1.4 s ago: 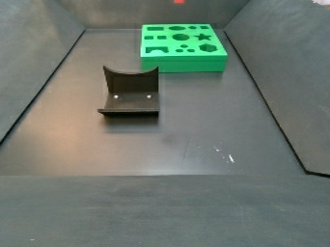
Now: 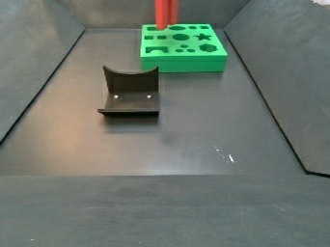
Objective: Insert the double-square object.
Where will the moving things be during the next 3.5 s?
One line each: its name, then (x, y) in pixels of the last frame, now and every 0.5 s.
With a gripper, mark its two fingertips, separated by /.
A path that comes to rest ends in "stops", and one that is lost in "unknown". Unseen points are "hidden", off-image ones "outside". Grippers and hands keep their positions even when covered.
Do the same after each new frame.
red double-square peg: (167, 11) (164, 13) (162, 14) (159, 15) (157, 15) stops
robot gripper: outside outside outside outside (151, 2)/(153, 1) (152, 5)/(154, 3) (153, 10)/(154, 7) (153, 13)/(155, 9)

